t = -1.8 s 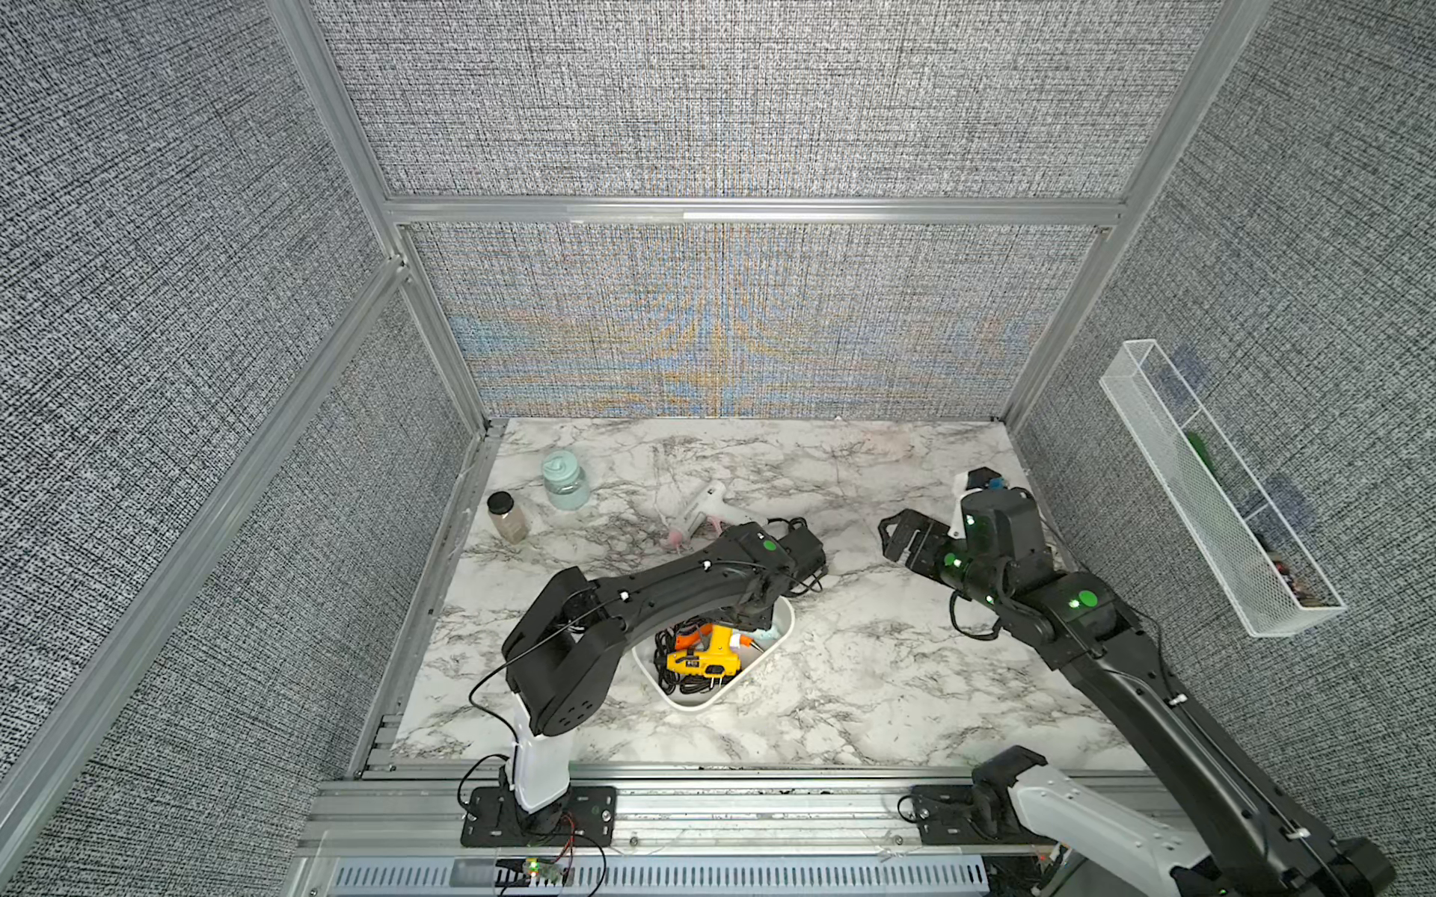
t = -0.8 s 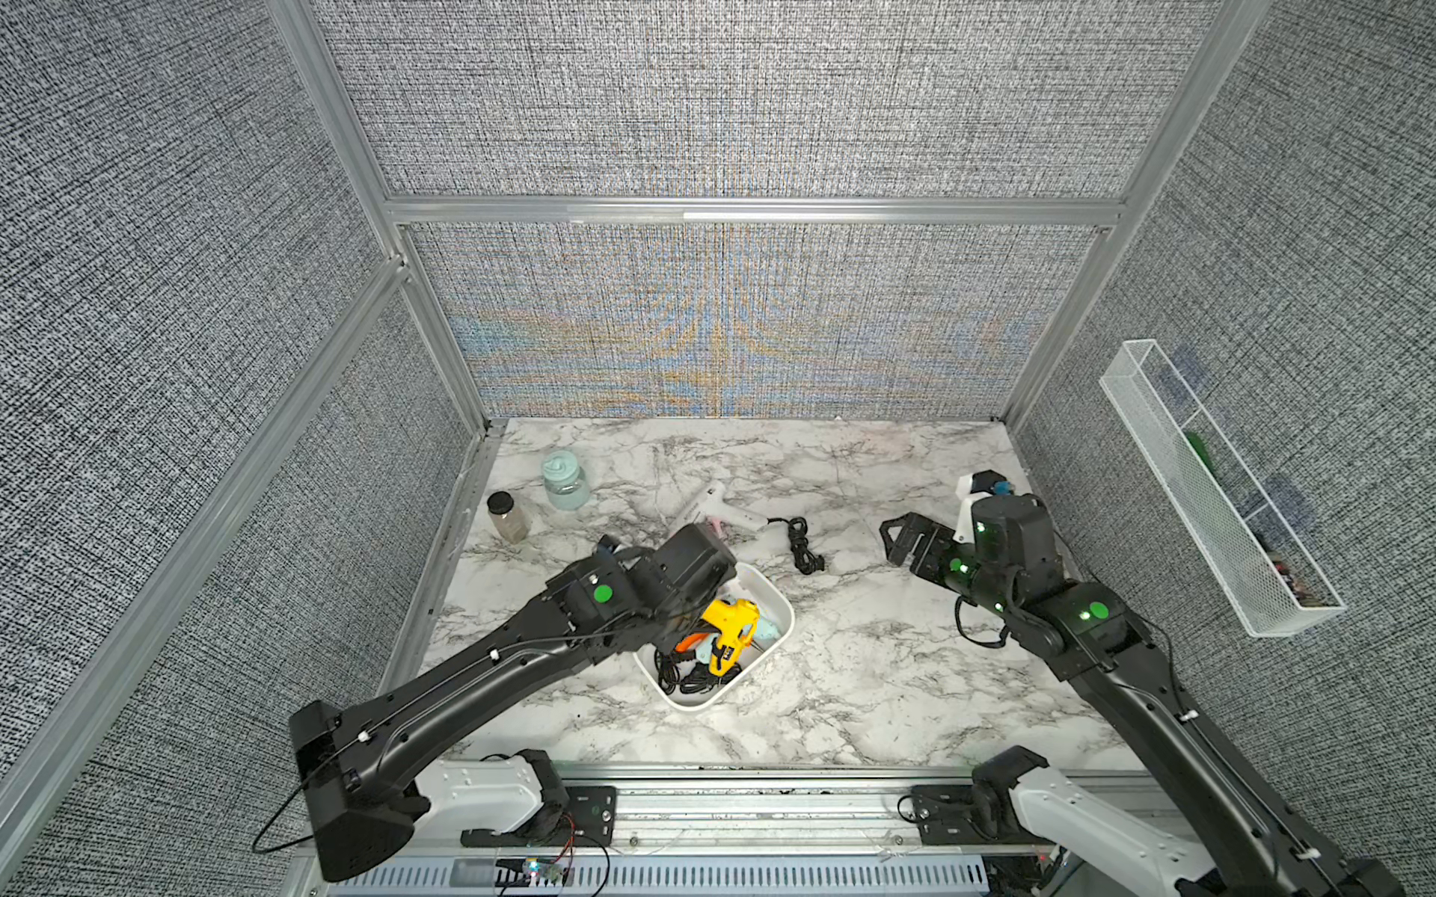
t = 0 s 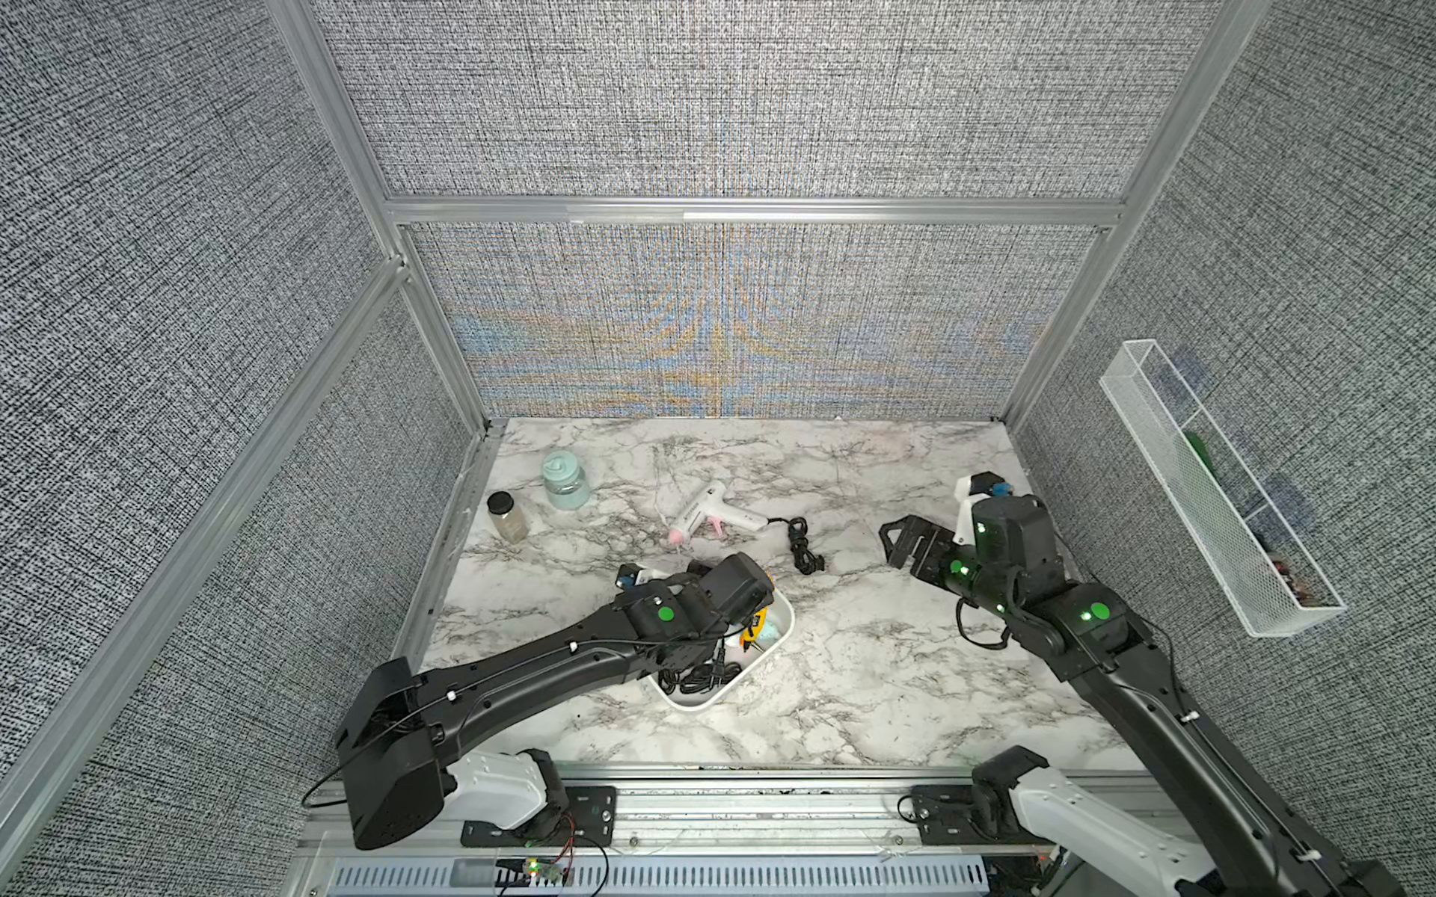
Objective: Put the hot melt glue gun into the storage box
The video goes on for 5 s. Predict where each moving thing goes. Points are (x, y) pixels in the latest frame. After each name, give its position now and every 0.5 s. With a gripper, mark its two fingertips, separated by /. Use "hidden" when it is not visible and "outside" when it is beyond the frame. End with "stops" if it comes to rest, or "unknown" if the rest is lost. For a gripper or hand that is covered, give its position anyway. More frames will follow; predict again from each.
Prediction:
robot's left gripper: (708, 593)/(714, 573) (710, 598)/(715, 579) (699, 618)/(706, 587) (700, 627)/(708, 596) (674, 666)/(687, 627) (669, 666)/(686, 608) (675, 624)/(676, 619) (727, 604)/(728, 603) (705, 568)/(704, 541) (593, 605)/(589, 570) (597, 634)/(597, 591)
robot's right gripper: (882, 529)/(935, 551) (885, 532)/(940, 553) (881, 533)/(936, 554) (879, 530)/(934, 550) (871, 528)/(924, 548) (870, 524)/(923, 544) (867, 524)/(920, 544) (867, 523)/(921, 543) (836, 493)/(891, 506) (712, 509)/(753, 478) (722, 529)/(750, 490)

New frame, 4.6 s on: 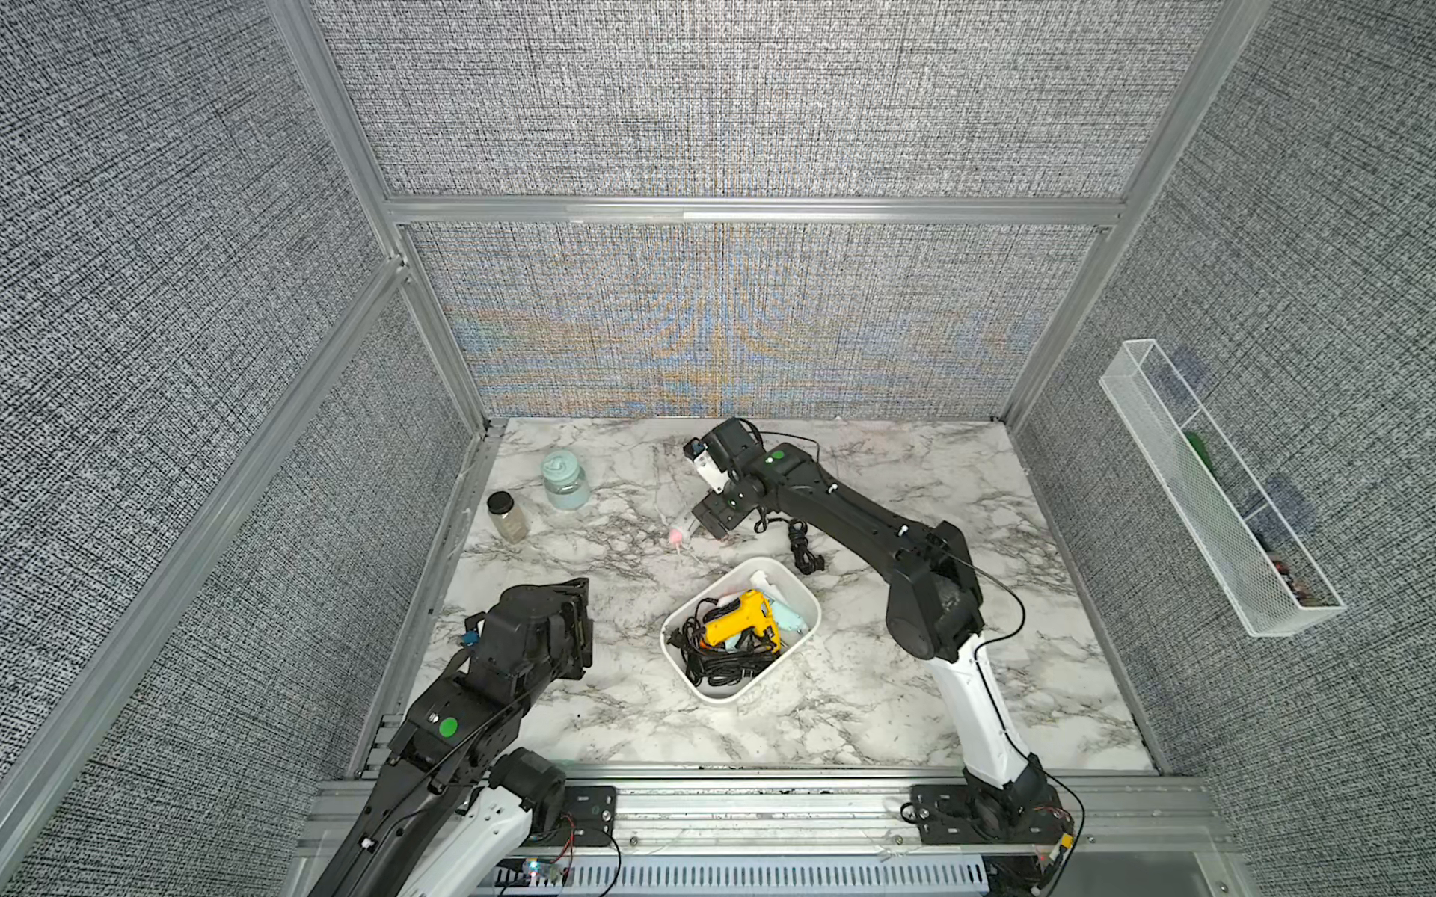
white and pink glue gun: (714, 516) (714, 516) (711, 497) (720, 432) (756, 387) (764, 493) (785, 544) (787, 548) (786, 544) (776, 557) (763, 579)
robot's left gripper: (589, 618)/(586, 580) (600, 634)/(600, 592) (607, 628)/(608, 589) (601, 618)/(602, 579) (593, 616)/(595, 577) (590, 616)/(591, 577) (589, 617)/(590, 578) (596, 618)/(598, 578) (656, 672)/(656, 670) (689, 662)/(690, 661) (681, 637)/(682, 636)
robot's right gripper: (709, 519)/(746, 483) (729, 529)/(754, 492) (724, 529)/(738, 509) (734, 459)/(750, 450) (754, 413)/(772, 418) (743, 531)/(756, 547) (761, 572)/(769, 591) (749, 601)/(759, 620) (762, 569)/(771, 589) (761, 568)/(772, 588) (742, 605)/(755, 623)

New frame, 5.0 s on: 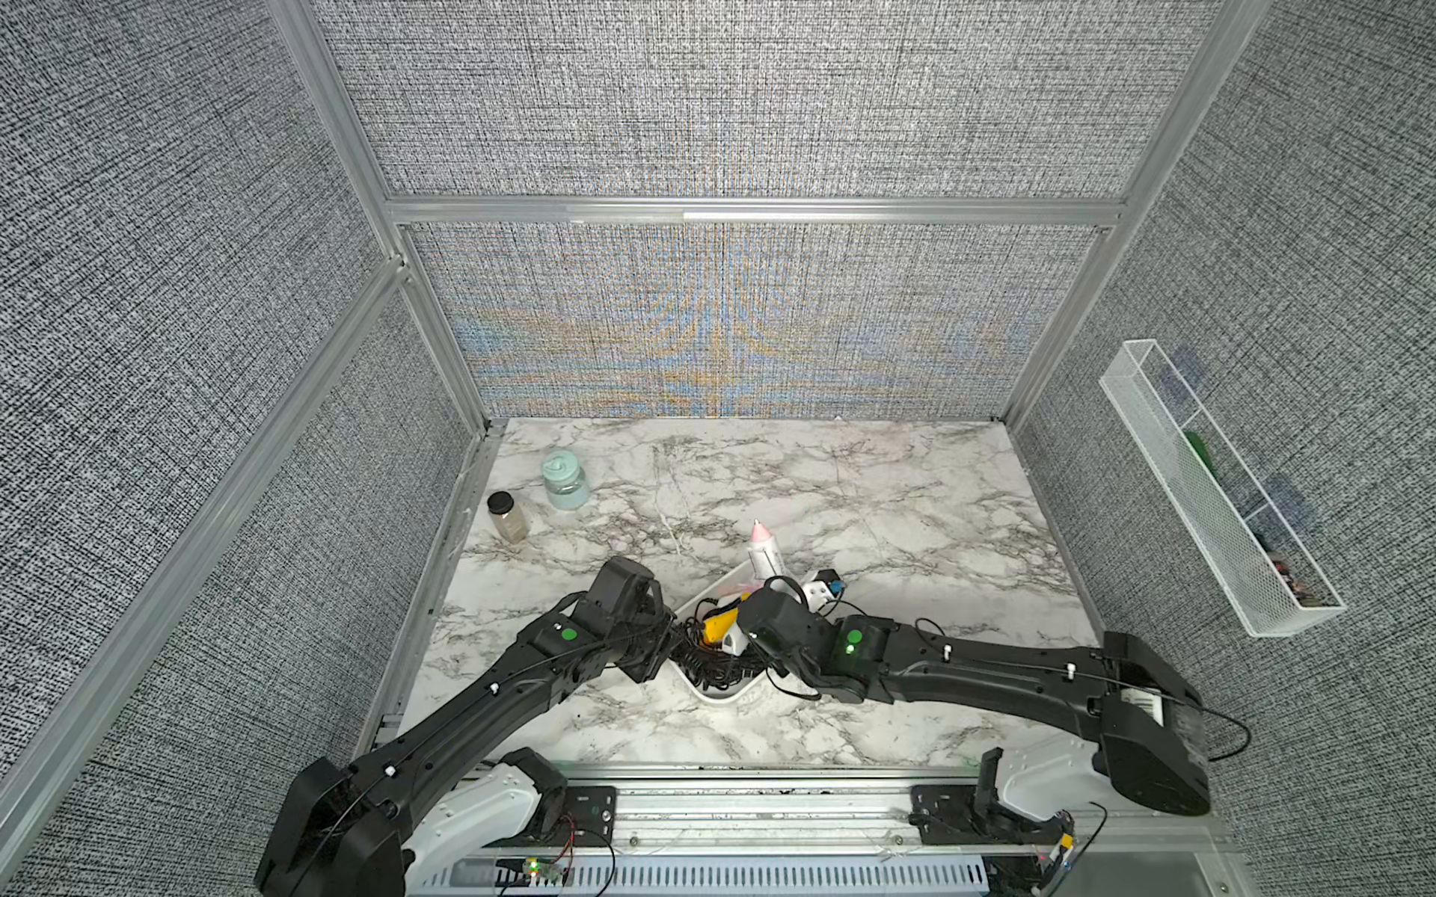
white and pink glue gun: (763, 579) (746, 597) (745, 614) (745, 617) (746, 633) stops
robot's left gripper: (681, 637)/(682, 636) (679, 645)/(680, 643) (671, 622)/(672, 620) (669, 615)/(670, 614) stops
robot's right gripper: (742, 605)/(754, 623) (722, 629)/(736, 646) (728, 644)/(742, 661) (733, 636)/(759, 667) (737, 579)/(756, 595) (718, 573)/(720, 574) (737, 592)/(739, 593) (709, 562)/(740, 572) (733, 587)/(783, 585) (735, 583)/(766, 573) (734, 567)/(759, 553)

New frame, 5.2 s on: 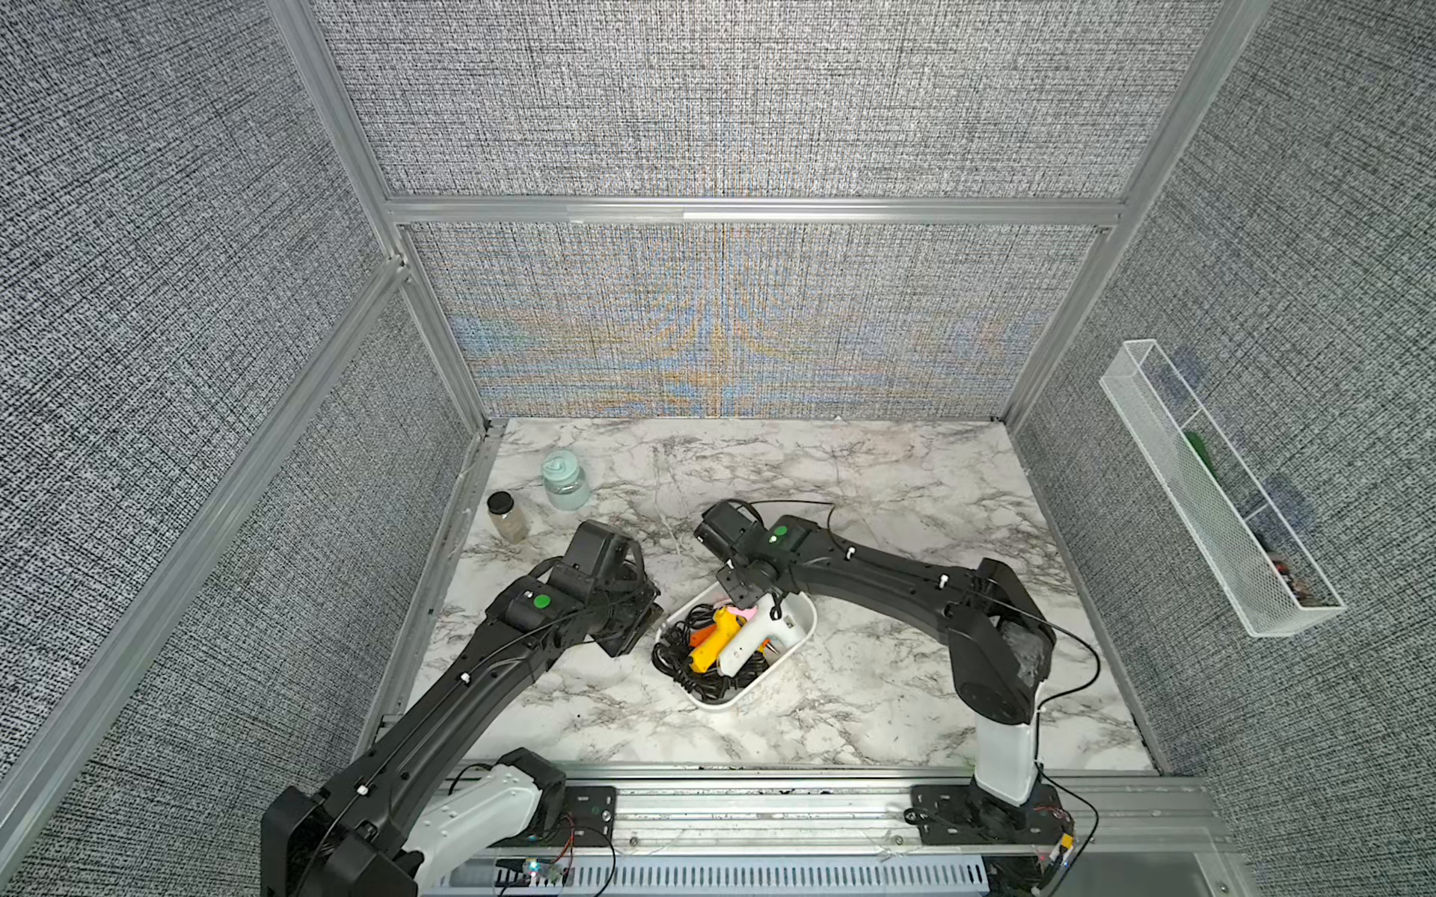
robot's right gripper: (738, 583)/(760, 567) (748, 593)/(774, 572) (736, 559)/(775, 533) (793, 597)/(795, 596) (811, 630)/(814, 630) (817, 653)/(820, 653) (808, 646)/(811, 645) (774, 611)/(810, 600) (762, 604)/(793, 582) (763, 588)/(766, 586) (766, 599)/(796, 580)

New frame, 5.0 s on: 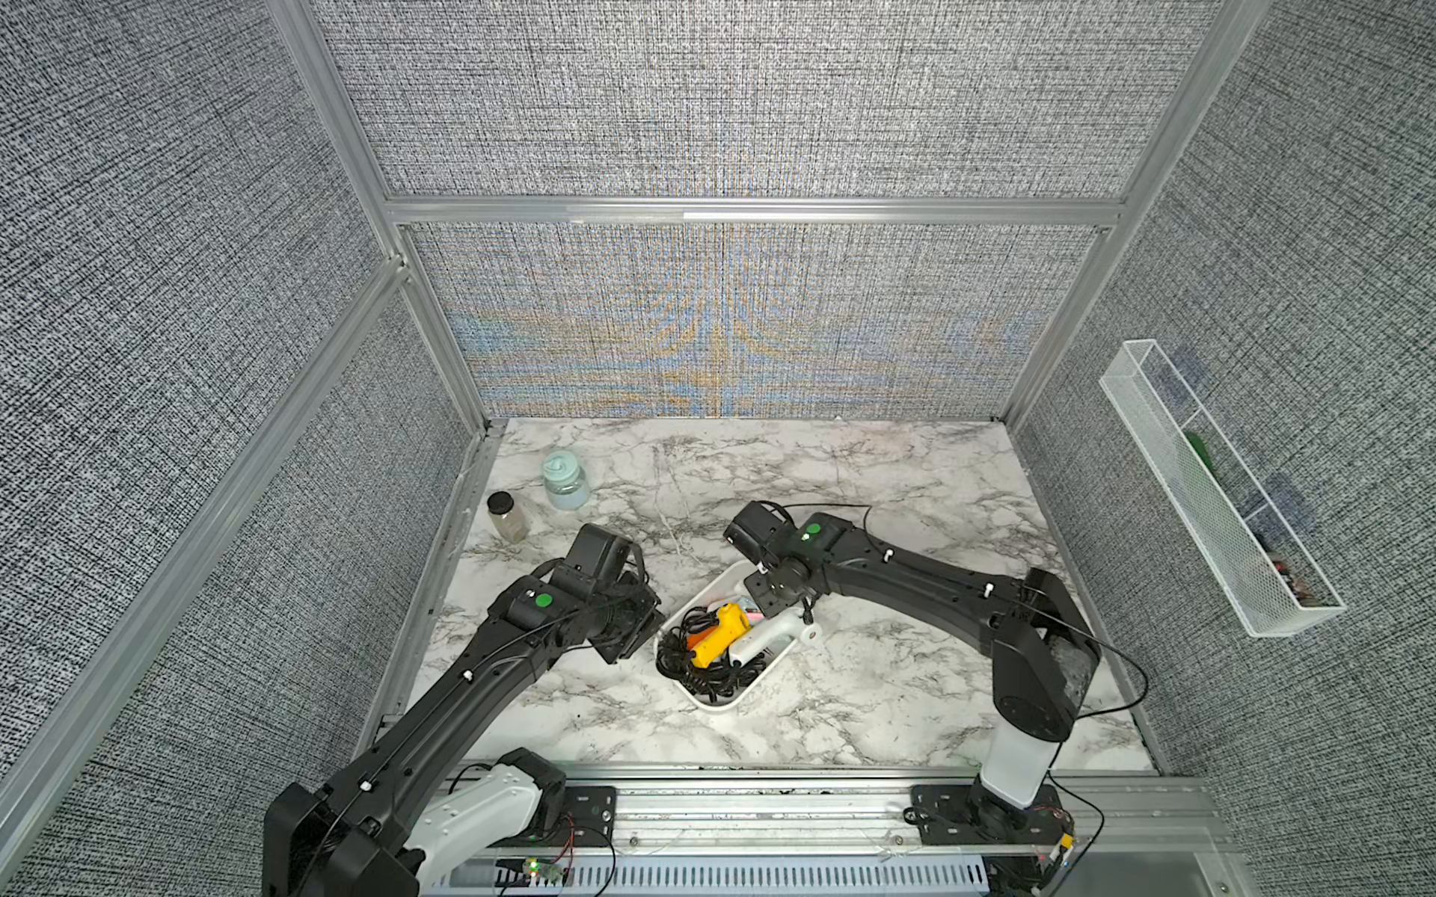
robot's right gripper: (764, 597)/(794, 578) (763, 611)/(790, 595) (767, 583)/(773, 579) (755, 593)/(808, 572) (772, 615)/(822, 602) (780, 642)/(830, 623) (779, 652)/(824, 633) (791, 646)/(812, 635) (789, 628)/(810, 614) (777, 641)/(796, 627) (777, 636)/(796, 623)

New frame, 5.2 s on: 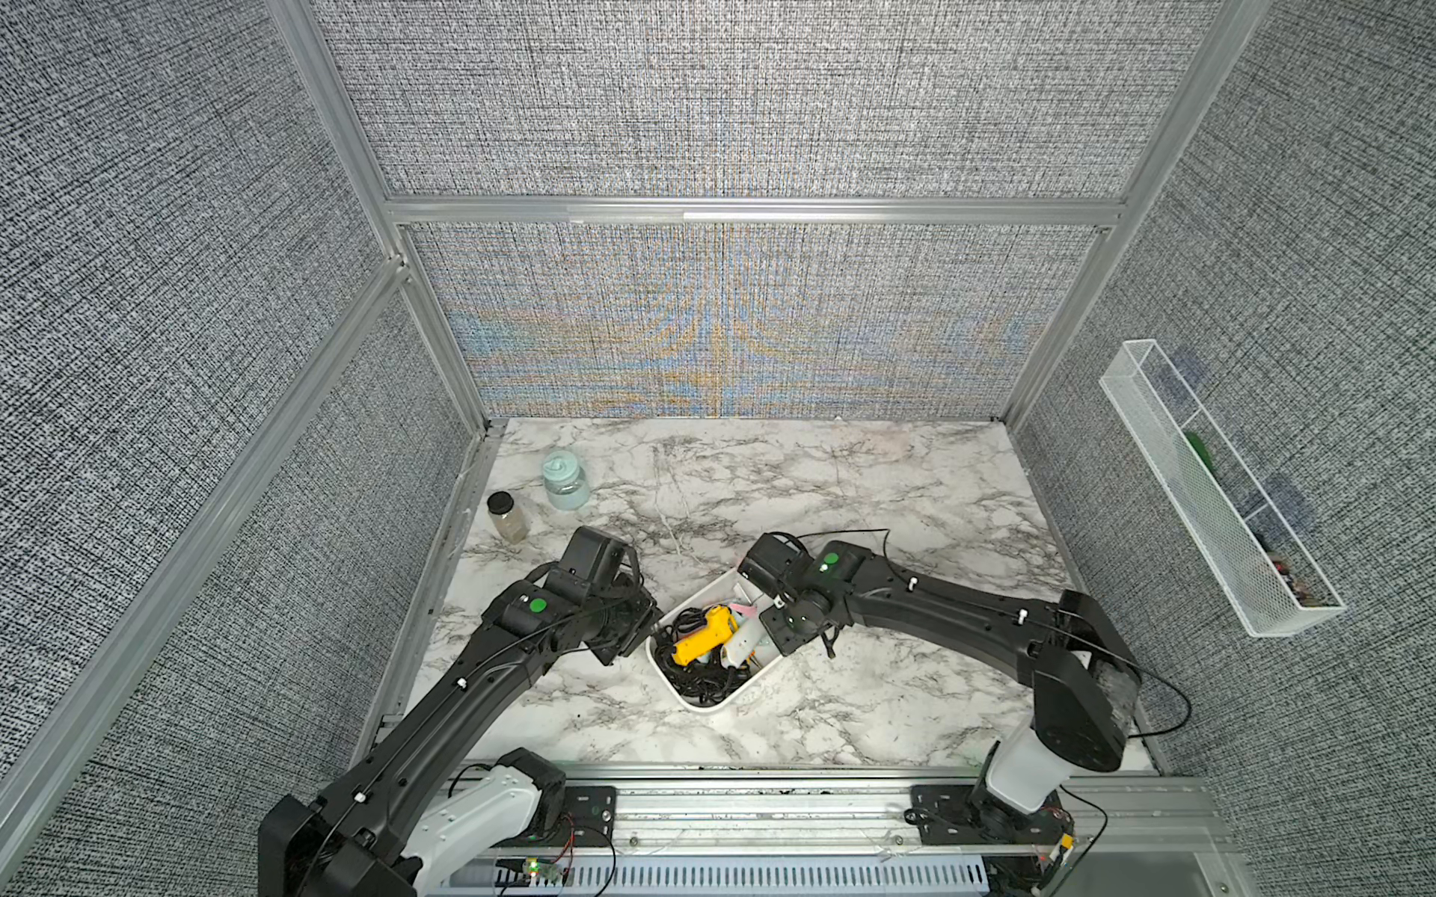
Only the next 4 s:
white and pink glue gun: (752, 626) (755, 617) (755, 614) (755, 605) stops
white storage box: (727, 637) (727, 637) (726, 634) (726, 619) (728, 603) stops
yellow glue gun: (705, 635) (705, 635) (703, 632) (700, 614) (700, 594) stops
robot's left gripper: (651, 629)/(662, 614) (631, 673)/(640, 657) (621, 666)/(629, 649) (621, 653)/(629, 637) (600, 606)/(613, 588) (492, 568)/(540, 545) (471, 583)/(522, 555) (490, 557)/(540, 540) (495, 546)/(550, 530)
robot's right gripper: (778, 635)/(808, 615) (792, 595)/(817, 586) (789, 604)/(807, 598) (792, 597)/(796, 596) (791, 559)/(833, 551) (906, 534)/(967, 540) (927, 543)/(987, 550) (923, 538)/(981, 543) (921, 536)/(979, 541)

